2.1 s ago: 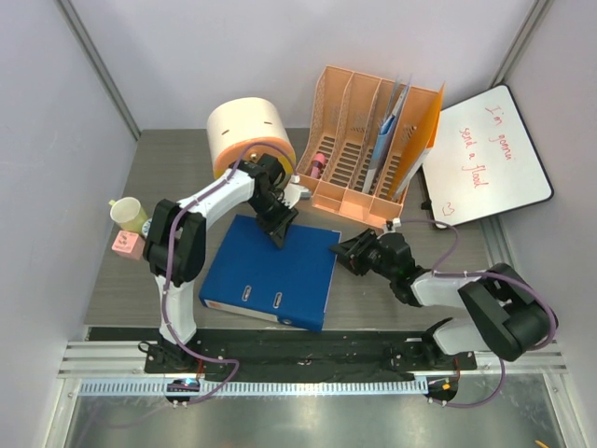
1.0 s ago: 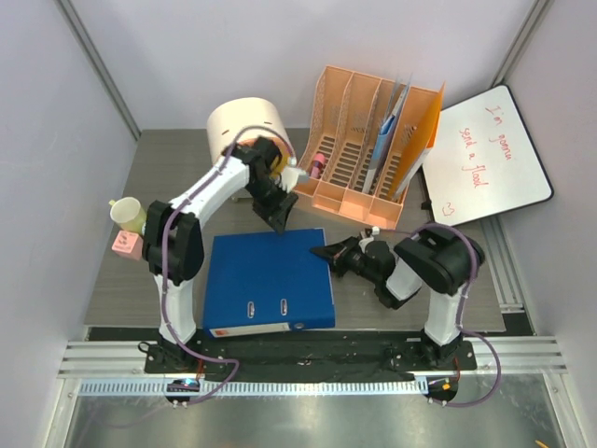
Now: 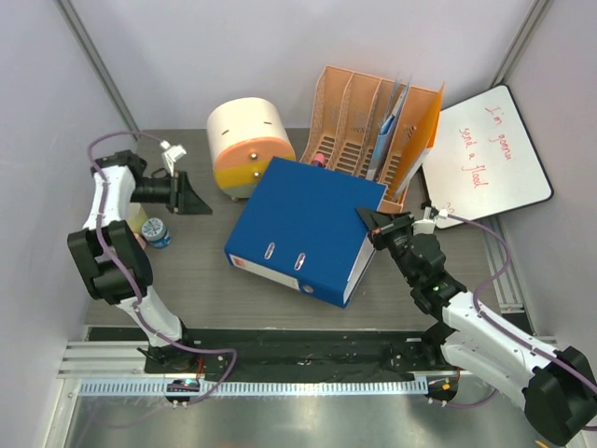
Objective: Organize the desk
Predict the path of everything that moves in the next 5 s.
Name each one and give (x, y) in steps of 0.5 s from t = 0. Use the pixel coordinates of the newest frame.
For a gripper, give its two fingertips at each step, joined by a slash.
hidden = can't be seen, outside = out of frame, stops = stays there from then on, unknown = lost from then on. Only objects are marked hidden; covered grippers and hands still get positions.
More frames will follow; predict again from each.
blue ring binder: (306, 231) (307, 230) (310, 221) (300, 216) (270, 224) (255, 243) (249, 250) (249, 250) (250, 246) (282, 210) (319, 178)
round pastel drawer box: (251, 147) (251, 147) (251, 147) (251, 143) (250, 131) stops
robot's left gripper: (209, 209)/(213, 210) (227, 233)/(230, 237) (246, 241)/(247, 242) (231, 210)/(231, 211) (185, 211)/(185, 213) (170, 185)/(170, 186) (191, 230)/(196, 234) (201, 238)/(205, 240) (204, 245)/(207, 246) (200, 176)/(204, 179) (231, 191)/(234, 193)
robot's right gripper: (360, 208)/(360, 208) (360, 204)/(360, 205) (363, 203)/(363, 203) (364, 186)/(366, 193) (364, 191)/(375, 208) (358, 189)/(373, 206) (330, 231)/(343, 249) (303, 243)/(313, 261) (285, 247)/(285, 248) (318, 204)/(319, 205) (352, 167)/(352, 167)

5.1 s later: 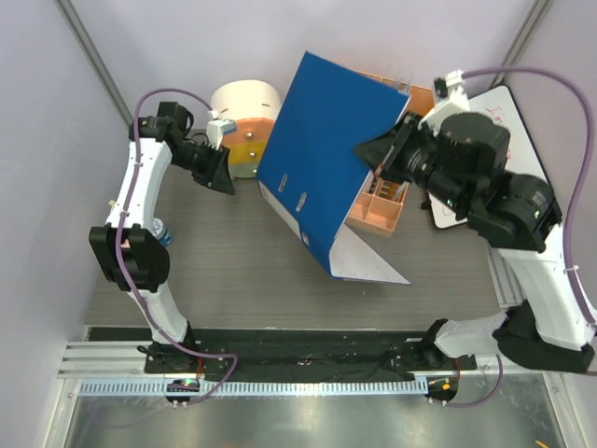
blue ring binder: (328, 170) (341, 149) (353, 128) (365, 107) (371, 100) (361, 104) (326, 112) (289, 110) (275, 106) (275, 105) (295, 110)
robot's left gripper: (231, 189)/(235, 191) (274, 210)/(277, 211) (305, 211)/(308, 210) (275, 153)/(274, 151) (292, 187)/(291, 185) (315, 157)/(315, 154) (298, 119)/(298, 115) (276, 107)/(275, 103) (265, 84)/(266, 81) (278, 103)/(281, 100) (291, 113)/(295, 111)
robot's right gripper: (359, 145)/(359, 146) (379, 132)/(379, 133) (387, 137)/(388, 137) (413, 122)/(413, 122) (422, 120)/(423, 120) (407, 128)/(407, 128) (381, 157)/(381, 157) (336, 150)/(336, 151) (315, 130)/(314, 131) (314, 151)/(314, 151) (314, 165)/(314, 165)

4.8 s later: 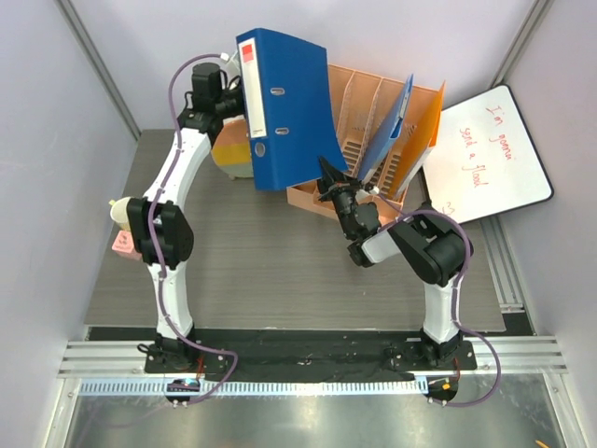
blue ring binder: (289, 110) (300, 109) (318, 120) (342, 139) (325, 178) (276, 232) (248, 258) (243, 259) stops
robot's left gripper: (288, 110)/(292, 107) (299, 109)/(303, 107) (311, 110)/(316, 109) (335, 117)/(341, 117) (356, 122)/(361, 123) (369, 143)/(372, 144) (365, 151)/(367, 151) (306, 139)/(310, 141) (216, 218)/(219, 221) (204, 217)/(207, 219) (205, 218)/(208, 220)
robot's right gripper: (314, 161)/(314, 161) (317, 163)/(317, 163) (323, 168)/(322, 169) (330, 180)/(330, 180) (329, 183)/(329, 183) (315, 179)/(320, 202) (323, 180)/(333, 199) (324, 255)/(336, 274) (308, 273)/(320, 290) (294, 269)/(305, 282) (286, 268)/(291, 275)

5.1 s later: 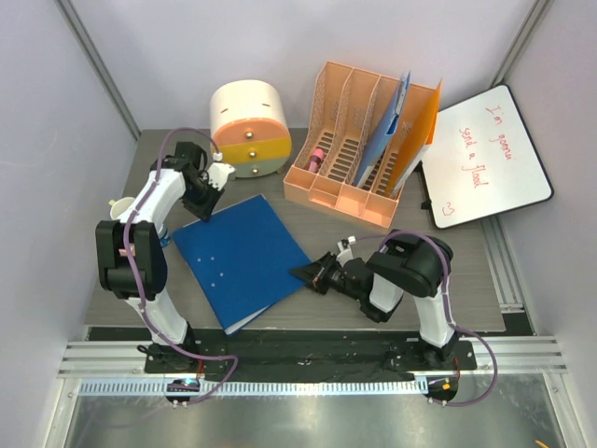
blue ring binder: (242, 262) (278, 192) (318, 134) (381, 157) (409, 160) (416, 157) (398, 163) (362, 181) (362, 193) (362, 198) (361, 189)
peach file organizer: (358, 145) (358, 145) (358, 145) (358, 145) (358, 145) (356, 148) (353, 155) (349, 165) (349, 168) stops
small pink-capped tube: (315, 161) hidden hidden (315, 161) (315, 161) (315, 164) (314, 166) hidden hidden (307, 204) (307, 204)
robot's left gripper: (205, 218)/(208, 220) (210, 200)/(214, 202) (229, 156)/(234, 158) (287, 171)/(291, 173) (291, 174)/(295, 176) (299, 182)/(303, 184) (300, 204)/(304, 206) (303, 228)/(306, 230) (303, 230)/(306, 233) (309, 192)/(312, 194) (311, 185)/(315, 187)
robot's right gripper: (291, 273)/(291, 273) (293, 245)/(293, 246) (378, 148)/(379, 148) (418, 183)/(420, 183) (448, 188)/(450, 188) (452, 188)/(453, 188) (433, 177)/(435, 178) (396, 182)/(398, 183) (398, 190)/(400, 190) (385, 182)/(386, 183) (381, 162)/(382, 163)

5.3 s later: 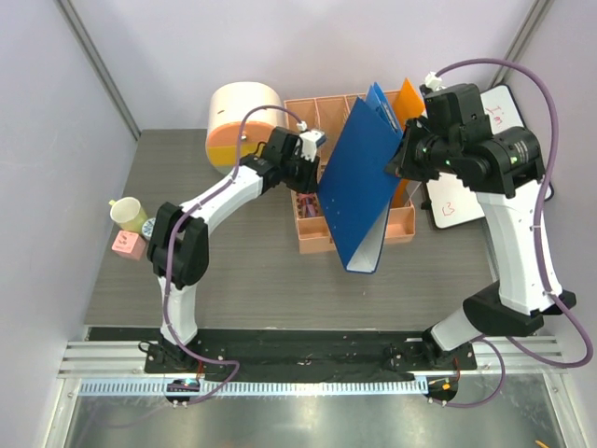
blue ring binder: (360, 185) (364, 186) (361, 179) (358, 180) (369, 195) (398, 225) (404, 245) (396, 245) (370, 259) (360, 281) (352, 296)
light blue clipboard folder: (381, 143) (381, 143) (381, 143) (381, 143) (382, 143) (384, 143) (381, 143) (381, 143) (376, 143) (371, 144) (368, 145)
orange folder: (414, 142) (414, 142) (414, 142) (414, 142) (414, 142) (414, 142) (414, 142) (414, 142) (413, 143) (406, 146) (402, 147)
robot's left gripper: (315, 188)/(319, 189) (329, 198)/(333, 200) (325, 209)/(328, 211) (324, 209)/(327, 211) (327, 210)/(330, 211) (334, 210)/(337, 212) (338, 209)/(341, 211) (337, 208)/(339, 210) (323, 166)/(326, 168) (344, 200)/(347, 202) (358, 250)/(359, 253)
robot's right gripper: (388, 170)/(390, 170) (398, 178)/(400, 178) (376, 158)/(378, 158) (343, 150)/(378, 155) (370, 164)/(406, 169) (388, 246)/(419, 253) (402, 251)/(407, 252) (411, 237)/(411, 237) (370, 250)/(372, 250) (386, 251)/(418, 265) (384, 292)/(416, 308)

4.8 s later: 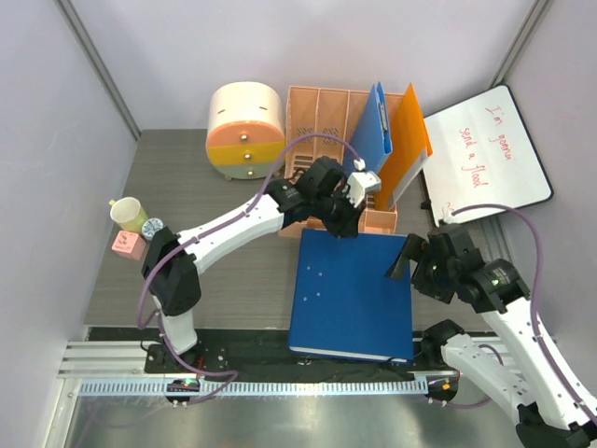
blue ring binder: (353, 295) (351, 299) (345, 300) (311, 298) (298, 297) (297, 297) (297, 296) (296, 296) (294, 297) (288, 296) (281, 294)
robot's left gripper: (356, 232)/(358, 235) (351, 265)/(352, 268) (338, 268)/(339, 271) (300, 265)/(301, 267) (298, 265)/(299, 267) stops
robot's right gripper: (388, 274)/(420, 289) (376, 290)/(409, 305) (375, 288)/(407, 302) (353, 303)/(379, 320) (342, 310)/(359, 332) (344, 311)/(359, 334) (338, 309)/(355, 333) (328, 322)/(348, 339) (328, 333)/(347, 348) (324, 331)/(341, 345) (331, 330)/(331, 331)

